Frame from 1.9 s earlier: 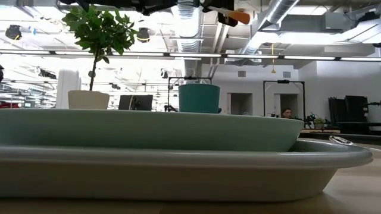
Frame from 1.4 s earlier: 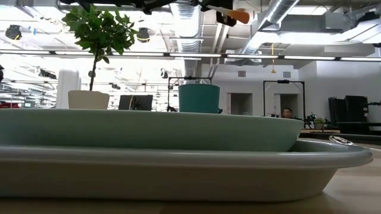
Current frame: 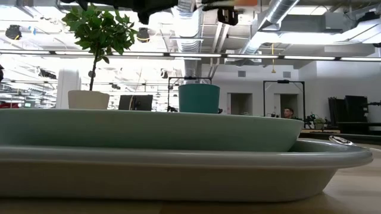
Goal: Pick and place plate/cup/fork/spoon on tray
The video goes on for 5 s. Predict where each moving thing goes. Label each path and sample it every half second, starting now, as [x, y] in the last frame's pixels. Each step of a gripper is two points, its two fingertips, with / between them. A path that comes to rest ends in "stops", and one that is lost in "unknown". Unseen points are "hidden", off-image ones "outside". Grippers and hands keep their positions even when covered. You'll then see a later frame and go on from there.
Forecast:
teal cup: [199, 110] [199, 110] [160, 117] [145, 120] stops
fork with orange handle: [220, 2] [189, 70] [152, 52] [90, 48] [27, 57] [30, 73] [31, 83] hidden hidden hidden hidden
robot's left gripper: [178, 4]/[178, 4] [157, 45]/[157, 45] [127, 25]/[127, 25] [79, 35]/[79, 35] [68, 38]/[68, 38] [58, 48]/[58, 48] [56, 71]/[56, 71] [53, 92]/[53, 91] [62, 100]/[57, 97] [127, 78]/[128, 75] [131, 91]/[137, 84]
robot's right gripper: [205, 3]/[206, 10] outside/[223, 20] [231, 1]/[234, 18] [224, 22]/[227, 36] [223, 38]/[226, 51] [229, 36]/[231, 49] [229, 36]/[231, 49] [229, 36]/[230, 49] [229, 36]/[230, 49] [232, 37]/[233, 50] [244, 31]/[246, 44]

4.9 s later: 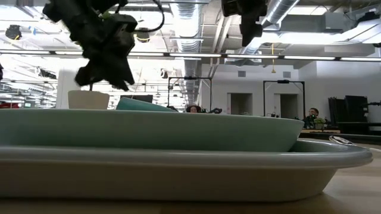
teal cup: [145, 119] [148, 114] [152, 109] [155, 105] [176, 57] [187, 39] [187, 60] [194, 65] [198, 76] [176, 100] [188, 76]
robot's left gripper: [129, 90]/[133, 85] [125, 97]/[135, 87] [132, 107]/[142, 97] [158, 83]/[158, 82] [177, 28]/[177, 28] [174, 26]/[174, 26] [177, 64]/[177, 64] [182, 66]/[182, 66] [187, 69]/[187, 69] [157, 93]/[157, 93] [173, 63]/[173, 63]
robot's right gripper: [244, 34]/[245, 47] [248, 23]/[248, 36] [249, 21]/[249, 34] [249, 22]/[248, 34] [249, 21]/[247, 33] [226, 9]/[222, 21] [201, 10]/[204, 22] [208, 32]/[211, 38] [240, 39]/[237, 45] [256, 17]/[254, 25] [258, 15]/[256, 23]

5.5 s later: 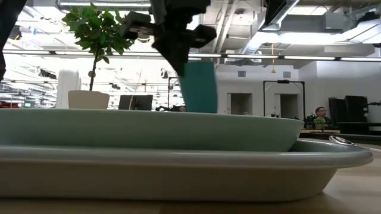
teal cup: [198, 88] [196, 101] [195, 103] [194, 109] stops
robot's left gripper: [181, 76]/[181, 76] [179, 89]/[179, 89] [176, 92]/[176, 92] [175, 98]/[175, 98] [184, 97]/[173, 98] [192, 68]/[179, 66] [172, 28]/[163, 19] [163, 9]/[159, 2] [154, 2]/outside [153, 1]/outside [151, 0]/outside
robot's right gripper: [269, 18]/[266, 26] [273, 11]/[270, 20] [274, 8]/[272, 18] [274, 9]/[272, 18] [274, 9]/[272, 18] [278, 10]/[276, 19] [314, 55]/[317, 63] [327, 111]/[330, 116] [331, 130]/[327, 137] [333, 139]/[328, 146] [330, 138]/[329, 138]

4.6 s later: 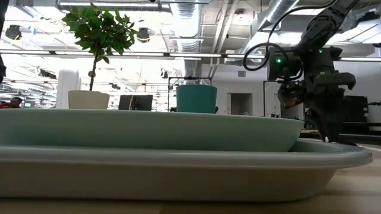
spoon with orange handle: [357, 146] [354, 134] [336, 100] hidden [154, 18] [147, 22] [136, 30] [132, 32] [132, 33] [133, 36] [136, 39]
robot's left gripper: [153, 2]/outside outside [142, 5]/outside [130, 26]/[129, 21] [122, 23]/[125, 16] [125, 30]/[129, 20] [136, 41]/[140, 31] [146, 35]/[148, 24] [148, 33]/[149, 25] [151, 38]/[151, 37] [152, 39]/[152, 38]
robot's right gripper: [333, 140]/[329, 145] [324, 132]/[324, 132] [289, 70]/[289, 70] [240, 16]/[240, 16] [183, 13]/[183, 13] [154, 22]/[154, 22] [152, 25]/[152, 25] [153, 26]/[153, 27] [152, 26]/[152, 26] [153, 27]/[153, 28] [154, 29]/[154, 29]

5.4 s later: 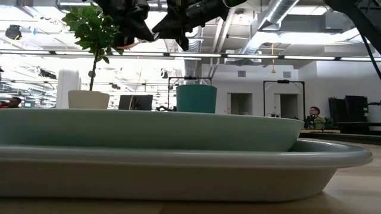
spoon with orange handle: [138, 42] hidden hidden [30, 57] [10, 83] [4, 107] hidden hidden hidden hidden hidden
robot's left gripper: [152, 41]/[152, 41] [130, 35]/[130, 35] [72, 32]/[72, 32] [41, 57]/[41, 57] [1, 85]/[1, 85] outside outside outside outside outside/[3, 121] [38, 75]/[48, 59]
robot's right gripper: [155, 29]/[156, 35] [181, 28]/[183, 40] [214, 26]/[215, 38] [231, 19]/[232, 31] [234, 18]/[234, 29] [234, 18]/[234, 30] [234, 18]/[234, 30] [234, 18]/[234, 30] [234, 18]/[234, 30] [234, 18]/[234, 30] [229, 16]/[230, 28]

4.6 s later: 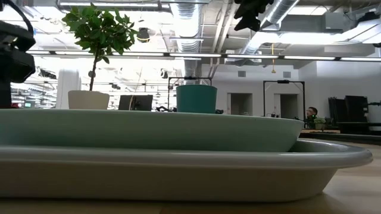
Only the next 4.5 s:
robot's left gripper: outside/[5, 117] [58, 50]/[64, 33] outside outside outside outside outside [82, 31]/[73, 17] [86, 40]/[80, 28] [89, 42]/[83, 32]
robot's right gripper: [234, 18]/[234, 30] [229, 16]/[230, 27] outside outside outside outside/[307, 3] outside/[303, 18] [303, 42]/[293, 57] [299, 54]/[291, 68] [309, 47]/[296, 63]

